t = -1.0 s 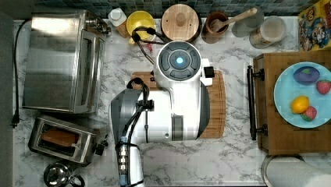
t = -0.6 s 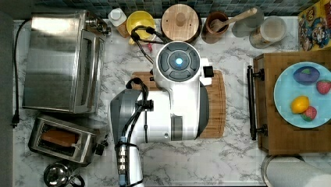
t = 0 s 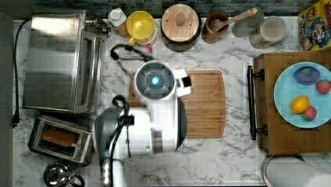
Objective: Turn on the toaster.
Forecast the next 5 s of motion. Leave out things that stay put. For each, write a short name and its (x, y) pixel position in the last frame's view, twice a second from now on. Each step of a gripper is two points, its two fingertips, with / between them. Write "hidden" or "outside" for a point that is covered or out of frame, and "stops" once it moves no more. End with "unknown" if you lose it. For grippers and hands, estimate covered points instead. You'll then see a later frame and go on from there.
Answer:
gripper: (156, 99)/(152, 96) (128, 126)/(123, 124) (111, 136)/(106, 135) (114, 142)/(109, 141) (115, 154)/(110, 153) (111, 155)/(107, 155) (104, 154)/(99, 153) (104, 150)/(99, 149) (101, 152)/(97, 152) (102, 153)/(97, 152) (107, 152)/(102, 151)

